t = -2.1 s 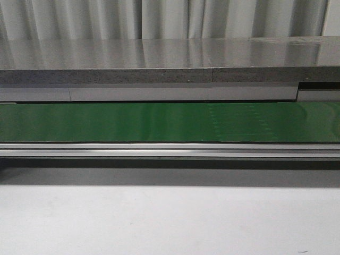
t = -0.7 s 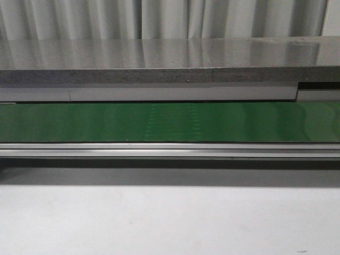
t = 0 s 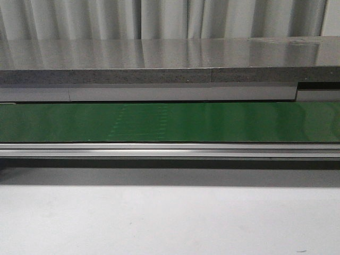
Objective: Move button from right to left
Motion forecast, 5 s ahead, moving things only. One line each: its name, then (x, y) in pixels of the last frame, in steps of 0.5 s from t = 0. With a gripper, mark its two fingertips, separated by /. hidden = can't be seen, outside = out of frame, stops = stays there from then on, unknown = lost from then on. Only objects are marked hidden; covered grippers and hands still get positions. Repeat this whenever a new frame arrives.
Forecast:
black push button with yellow cap: hidden hidden hidden hidden (339, 108) (332, 110) (319, 115) (295, 116) (269, 116) (244, 116) (219, 116)

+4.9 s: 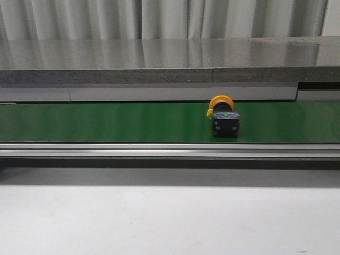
black push button with yellow cap: (224, 116) (197, 116) (171, 116) (146, 116) (122, 116) (98, 116) (74, 116) (51, 116) (42, 114) (23, 90) hidden
black gripper: outside outside outside outside outside outside (2, 76)/(59, 78) (17, 109)/(73, 112) (24, 117)/(53, 120) (8, 95)/(31, 97) outside

